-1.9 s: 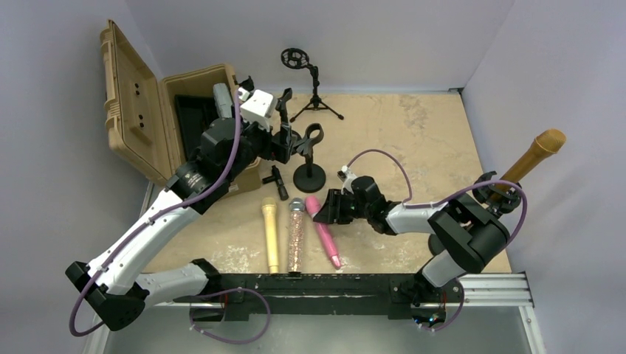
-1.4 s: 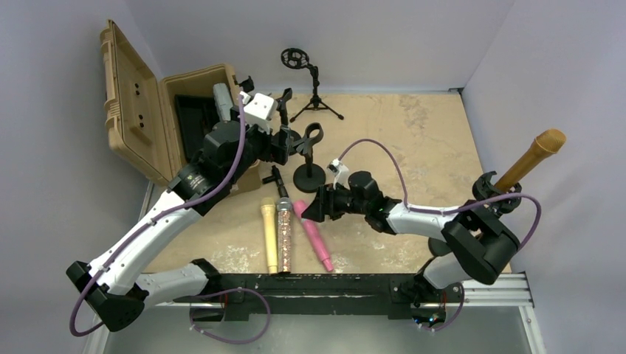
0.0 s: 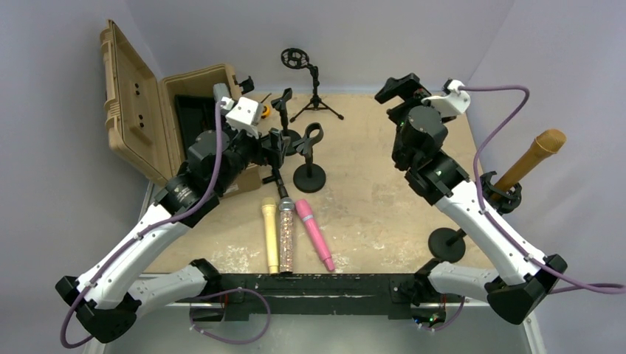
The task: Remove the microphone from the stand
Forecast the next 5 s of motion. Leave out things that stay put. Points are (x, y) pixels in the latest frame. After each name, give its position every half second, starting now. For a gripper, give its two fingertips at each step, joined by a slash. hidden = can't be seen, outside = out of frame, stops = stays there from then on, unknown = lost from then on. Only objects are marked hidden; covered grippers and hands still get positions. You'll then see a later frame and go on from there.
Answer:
robot's left gripper: (256, 125)/(288, 138) (269, 130)/(298, 144) (343, 166)/(356, 194) (428, 163)/(440, 190) (420, 171)/(436, 199) (321, 154)/(344, 184) (317, 175)/(336, 206) (320, 184)/(336, 217) (318, 187)/(334, 221) (322, 191)/(337, 224) (323, 192)/(338, 225)
robot's right gripper: (393, 78)/(419, 101) (440, 77)/(462, 108) (444, 61)/(470, 83) (452, 62)/(483, 71) (471, 68)/(499, 93) (473, 88)/(499, 121) (552, 83)/(569, 127) (565, 118)/(580, 163) (518, 105)/(539, 141) (521, 120)/(542, 157) (511, 121)/(534, 151)

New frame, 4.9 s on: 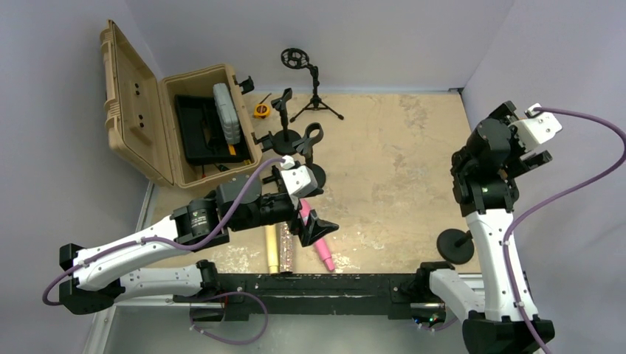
gold microphone: hidden hidden hidden (508, 75) (413, 136) (342, 195) (326, 220) (324, 224) stops
black microphone stand with shock mount: (480, 219) (474, 211) stops
robot's left gripper: (323, 192)/(338, 225) (323, 192)/(338, 225) (323, 192)/(338, 224) (300, 171)/(323, 200) (259, 150)/(292, 170) (259, 149)/(293, 169) (257, 149)/(291, 168) (256, 149)/(290, 168) (260, 149)/(293, 169) (261, 150)/(294, 169) (255, 149)/(289, 168)
robot's right gripper: (512, 121)/(536, 152) (521, 134)/(533, 147) (538, 120)/(549, 135) (544, 50)/(563, 61) (364, 124)/(376, 120) (321, 185)/(330, 182) (310, 209)/(319, 206) (304, 210)/(312, 207) (302, 213)/(316, 210) (304, 193)/(322, 191) (316, 161)/(339, 165)

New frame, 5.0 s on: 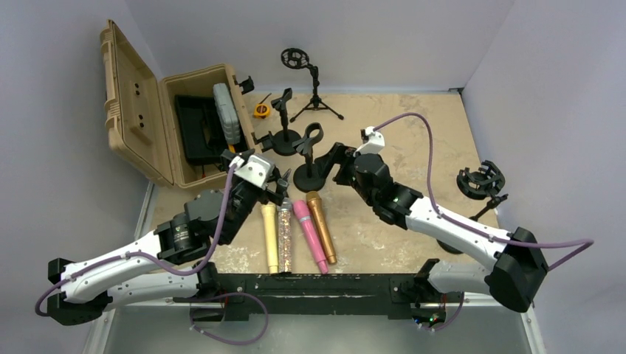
robot's left gripper: (255, 149)/(289, 168) (258, 152)/(291, 171) (265, 156)/(296, 177) (271, 161)/(301, 183) (273, 163)/(302, 185) (272, 164)/(301, 186) (271, 164)/(300, 187) (276, 166)/(304, 189) (306, 180)/(327, 210) (376, 200)/(390, 225) (443, 188)/(460, 202)
robot's right gripper: (316, 159)/(340, 164) (372, 113)/(396, 131) (424, 99)/(440, 126) (499, 97)/(512, 129) (520, 114)/(526, 145) (511, 126)/(510, 154) (517, 139)/(515, 166) (517, 128)/(522, 163) (489, 97)/(512, 124) (458, 92)/(490, 100) (481, 111)/(522, 107)

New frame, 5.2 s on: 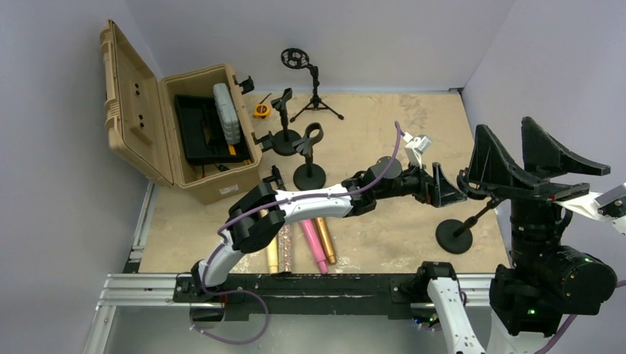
black microphone stand with shock mount: (471, 207) (471, 207) (471, 207) (466, 205) (446, 194) (404, 179) (378, 168) (366, 166) (353, 166) (342, 166) (341, 166)
robot's left gripper: (446, 188)/(465, 196) (460, 185)/(476, 177) (466, 188)/(480, 179) (467, 187)/(477, 180) (436, 177)/(446, 168) (392, 162)/(399, 153) (366, 147)/(372, 139) (354, 153)/(366, 143) (332, 159)/(351, 153) (316, 158)/(339, 156) (299, 153)/(324, 159)
robot's right gripper: (485, 118)/(528, 112) (488, 117)/(531, 113) (495, 117)/(538, 114) (497, 121)/(541, 117) (488, 118)/(530, 116) (472, 117)/(510, 116) (441, 127)/(475, 126) (413, 147)/(441, 146) (402, 152)/(427, 150) (382, 167)/(403, 159) (362, 170)/(376, 159)

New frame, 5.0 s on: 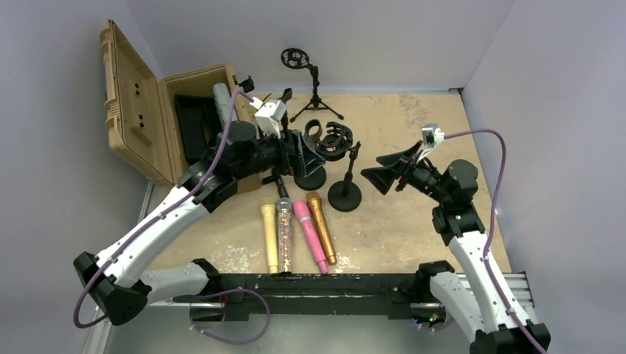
robot's left gripper: (299, 153)/(323, 159) (263, 131)/(292, 151) (260, 140)/(289, 160) stops
robot's right gripper: (362, 170)/(376, 158) (350, 159)/(361, 152) (350, 148)/(359, 145) (352, 147)/(361, 145) (352, 144)/(360, 143) (351, 149)/(358, 149) (349, 156)/(358, 155) (347, 144)/(355, 143) (347, 143)/(355, 142) (349, 145)/(354, 143) (351, 148)/(356, 147)

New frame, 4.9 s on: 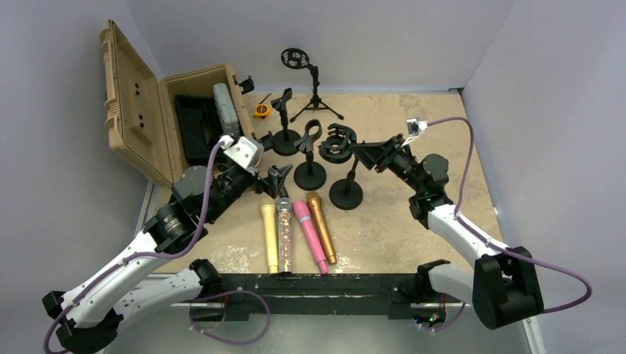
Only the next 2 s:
robot's left gripper: (261, 141)/(291, 164) (261, 142)/(291, 165) (261, 142)/(290, 165) (249, 138)/(281, 159) (209, 125)/(249, 143)
robot's right gripper: (351, 149)/(356, 147) (348, 165)/(353, 165) (347, 165)/(360, 166) (368, 118)/(391, 117) (447, 92)/(480, 85)

